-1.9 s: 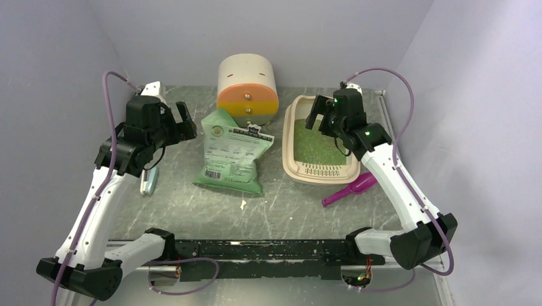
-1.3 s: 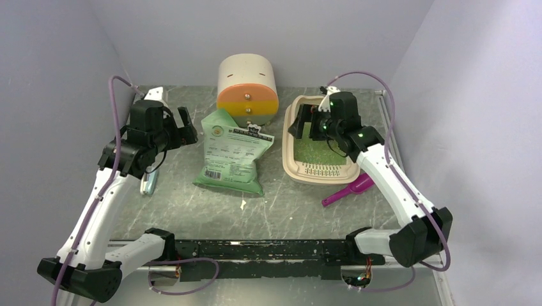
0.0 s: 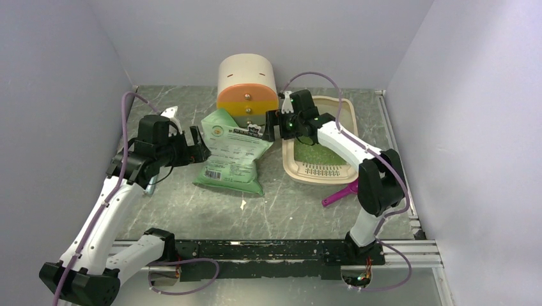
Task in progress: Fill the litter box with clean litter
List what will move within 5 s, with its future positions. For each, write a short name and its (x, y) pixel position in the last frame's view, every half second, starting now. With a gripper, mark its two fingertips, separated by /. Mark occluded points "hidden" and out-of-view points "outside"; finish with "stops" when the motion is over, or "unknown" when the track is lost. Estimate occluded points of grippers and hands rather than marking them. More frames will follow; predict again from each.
black-and-white bag clip: (252, 133) (252, 133) (252, 133) (251, 134) (250, 140) (245, 144) (256, 156) (282, 200) (285, 211) (283, 215) (283, 215)
beige litter box: (321, 139) (327, 139) (332, 138) stops
robot's left gripper: (185, 156)/(209, 152) (186, 158)/(210, 153) (185, 158)/(210, 154) (185, 156)/(210, 153) (190, 138)/(214, 140) (204, 118)/(222, 134) (205, 121)/(224, 138) (204, 138)/(221, 155) (204, 144)/(221, 159) (204, 147)/(221, 162) (192, 147)/(213, 160)
robot's right gripper: (264, 138)/(283, 135) (272, 144)/(292, 139) (255, 130)/(270, 122) (247, 144)/(253, 139) (249, 147)/(251, 145) (247, 152)/(248, 149) (258, 162)/(260, 159) (282, 211)/(285, 210) (284, 218)/(291, 217) (280, 196)/(292, 192) (269, 140)/(289, 138)

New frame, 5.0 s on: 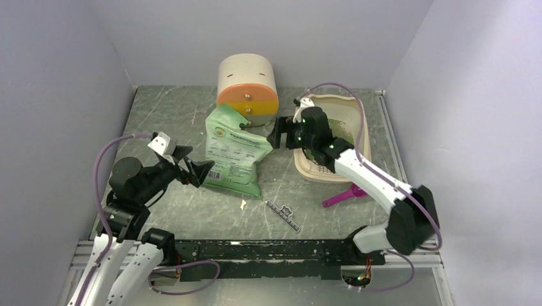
green litter bag: (234, 153) (234, 153) (234, 154) (235, 158) (232, 167) (232, 172) (232, 172) (233, 171) (234, 166) stops
robot's left gripper: (192, 147)/(213, 160) (190, 148)/(211, 161) (190, 149)/(212, 161) (188, 145)/(210, 153) (194, 131)/(216, 130) (216, 116)/(229, 120) (233, 122)/(241, 131) (238, 137)/(238, 138) (232, 122)/(233, 123) (224, 121)/(232, 128) (226, 121)/(233, 128)
robot's right gripper: (268, 138)/(288, 136) (245, 135)/(261, 130) (247, 140)/(247, 140) (244, 152)/(245, 151) (240, 167)/(240, 167) (239, 172)/(240, 172) (240, 172)/(240, 172) (240, 171)/(240, 170) (246, 159)/(246, 159) stops

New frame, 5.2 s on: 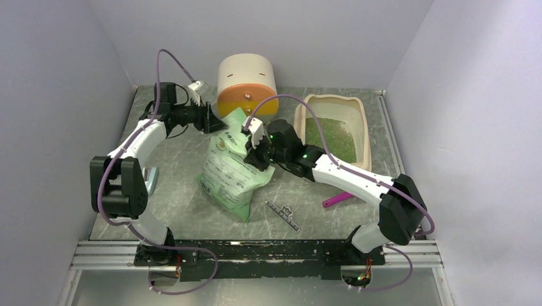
green litter bag: (235, 166) (233, 168) (229, 174) (223, 182) (220, 186) (221, 187) (221, 188) (223, 188) (224, 188) (225, 190) (225, 193)
robot's left gripper: (220, 120)/(227, 127) (222, 132)/(226, 138) (220, 144)/(220, 144) (208, 158)/(208, 159) (205, 162)/(205, 163) (205, 163)/(205, 164) (205, 164)/(205, 164) (206, 160)/(210, 163) (210, 161)/(214, 164) (213, 166)/(213, 166) (212, 169)/(213, 169)
robot's right gripper: (243, 160)/(243, 160) (240, 163)/(240, 162) (232, 172)/(232, 171) (219, 191)/(220, 191) (221, 187)/(231, 175) (234, 172)/(245, 166) (216, 168)/(224, 162) (215, 164)/(215, 164) (213, 165)/(214, 165) (210, 165)/(213, 160) (232, 174)/(242, 164)

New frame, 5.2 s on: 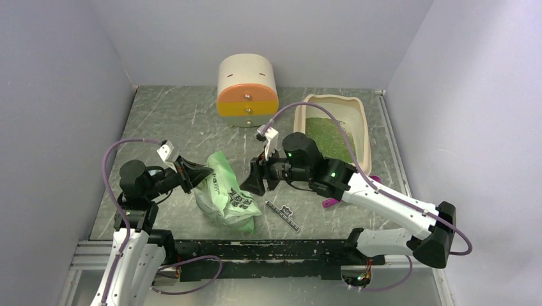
robot's right gripper: (240, 187)/(249, 177) (236, 208)/(244, 195) (232, 213)/(239, 200) (234, 213)/(242, 199) (240, 202)/(243, 198) (236, 201)/(241, 196) (232, 209)/(242, 195) (237, 195)/(244, 187) (239, 197)/(246, 190) (245, 187)/(251, 183) (244, 182)/(254, 175)

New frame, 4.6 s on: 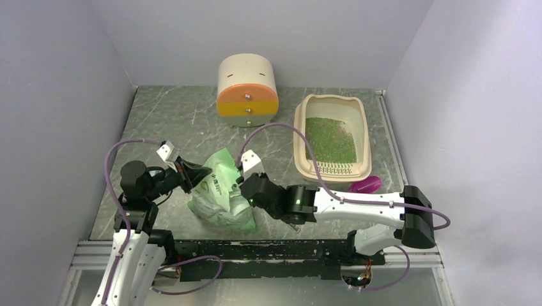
green litter bag: (221, 193) (221, 193) (222, 192) (231, 179) (236, 172) stops
robot's left gripper: (210, 168)/(211, 168) (210, 168)/(211, 168) (210, 168)/(211, 168) (215, 160)/(215, 161) (210, 141)/(219, 157) (216, 134)/(220, 153) (237, 152)/(237, 156) (224, 150)/(224, 151) (219, 143)/(219, 143) stops
robot's right gripper: (245, 186)/(252, 181) (243, 184)/(253, 177) (242, 184)/(246, 181) (251, 168)/(251, 168) (255, 156)/(255, 156) (254, 157)/(254, 156) (254, 155)/(254, 155) (254, 156)/(261, 151) (256, 154)/(264, 145) (247, 172)/(252, 158) (252, 175)/(256, 159)

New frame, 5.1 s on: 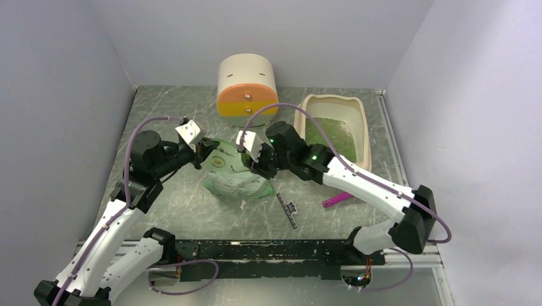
magenta scoop: (354, 191) (354, 191) (354, 191) (354, 191) (354, 191) (354, 191) (354, 191) (354, 191) (354, 190) (364, 182) (373, 174)
robot's right gripper: (251, 171)/(253, 163) (245, 179)/(246, 176) (281, 119)/(304, 111) (294, 143)/(314, 145) (283, 152)/(300, 152) (285, 153)/(308, 152) (330, 165)/(349, 182) (331, 189)/(341, 201) (330, 195)/(338, 206) (340, 195)/(342, 199) (352, 175)/(354, 179)

